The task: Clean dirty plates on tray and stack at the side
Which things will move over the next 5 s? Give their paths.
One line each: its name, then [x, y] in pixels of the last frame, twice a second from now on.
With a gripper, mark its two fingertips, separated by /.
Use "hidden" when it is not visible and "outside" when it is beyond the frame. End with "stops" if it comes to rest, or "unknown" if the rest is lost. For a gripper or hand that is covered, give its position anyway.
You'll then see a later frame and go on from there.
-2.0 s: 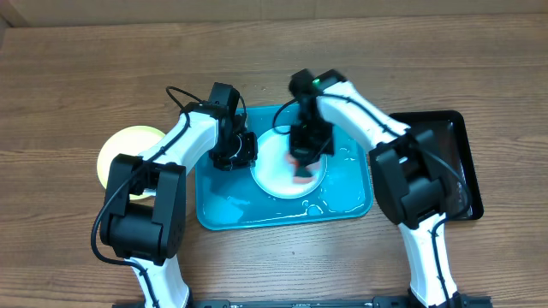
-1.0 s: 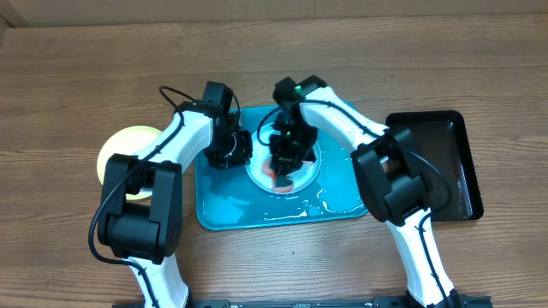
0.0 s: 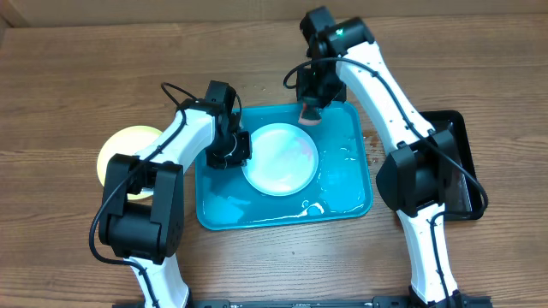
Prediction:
light blue plate: [280, 159] [263, 143] [257, 134] [269, 117] [264, 129] [189, 134] [152, 143] [142, 155] [135, 162] stops
red and green sponge: [310, 113] [354, 62] [391, 59] [402, 67] [402, 69] [402, 69] [402, 70] [402, 72] [409, 81] [431, 120] [431, 151]
robot's left gripper: [244, 164]/[244, 164] [228, 139]/[228, 139] [227, 115]/[227, 115] [245, 108]/[245, 108] [247, 136]/[247, 136] [161, 139]/[161, 139] [107, 180]/[107, 180] [103, 187]/[115, 174] [172, 128]/[198, 121] [204, 119]/[243, 118] [197, 118]/[238, 117]
robot's right gripper: [312, 104]/[312, 104] [356, 61]/[357, 61] [401, 55]/[402, 55] [406, 59]/[406, 59] [406, 60]/[406, 60] [406, 61]/[406, 61] [407, 63]/[407, 63] [407, 63]/[407, 63] [412, 64]/[412, 64] [439, 120]/[439, 120] [433, 144]/[433, 144]

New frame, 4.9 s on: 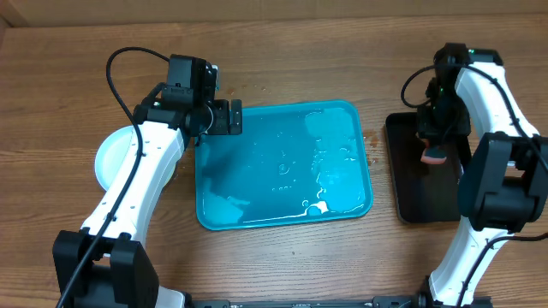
robot's left gripper: [197, 118]/[238, 117] [196, 118]/[237, 117] [196, 118]/[237, 117] [196, 118]/[237, 117] [196, 117]/[237, 116] [196, 117]/[237, 116] [196, 117]/[237, 116] [196, 117]/[237, 116] [196, 117]/[237, 116] [188, 105]/[231, 106] [160, 160]/[206, 164]
robot's right gripper: [434, 145]/[434, 145] [418, 142]/[435, 145] [439, 113]/[492, 127] [468, 139]/[531, 155] [461, 109]/[522, 116] [416, 151]/[464, 150] [409, 166]/[453, 166] [401, 172]/[443, 172] stops

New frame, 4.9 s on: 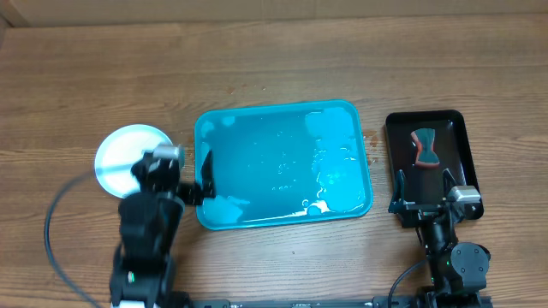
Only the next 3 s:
robot's left gripper: [163, 150]/[209, 154] [163, 175]/[209, 180] [161, 177]/[207, 185] stops

